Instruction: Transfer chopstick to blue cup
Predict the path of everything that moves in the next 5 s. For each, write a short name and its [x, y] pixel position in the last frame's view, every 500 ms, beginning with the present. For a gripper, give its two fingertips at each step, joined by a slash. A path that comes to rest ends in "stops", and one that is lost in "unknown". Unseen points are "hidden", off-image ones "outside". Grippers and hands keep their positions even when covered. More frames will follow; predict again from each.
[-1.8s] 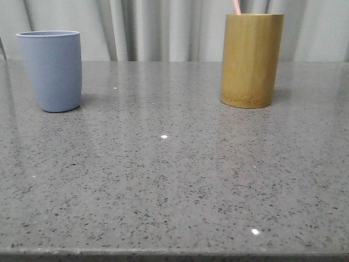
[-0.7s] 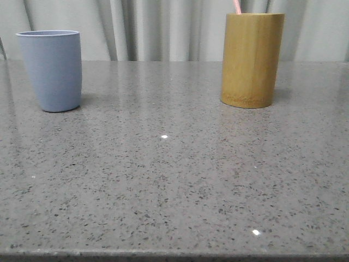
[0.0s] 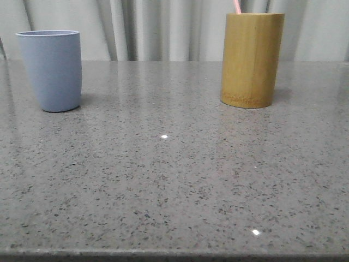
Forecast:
blue cup: [53, 70] [53, 70] [53, 70] [53, 70] [53, 70] [53, 70] [82, 60] [120, 53] [136, 58] [152, 63] [155, 64]
black gripper: outside outside outside outside outside [17, 60]/[44, 54] [50, 50]/[64, 46] [92, 45]/[102, 42] [110, 48]/[127, 44] [128, 51]/[151, 46] [125, 20]/[154, 15]

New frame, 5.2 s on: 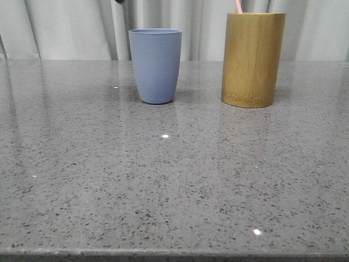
pink chopstick: [242, 23] [242, 23] [242, 23] [242, 23] [242, 23] [242, 23] [239, 20] [252, 5] [191, 4] [151, 9] [148, 20]

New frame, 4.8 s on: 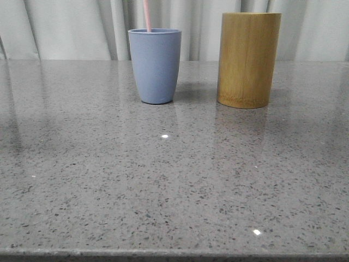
pink chopstick: [148, 19] [149, 23] [141, 25] stops

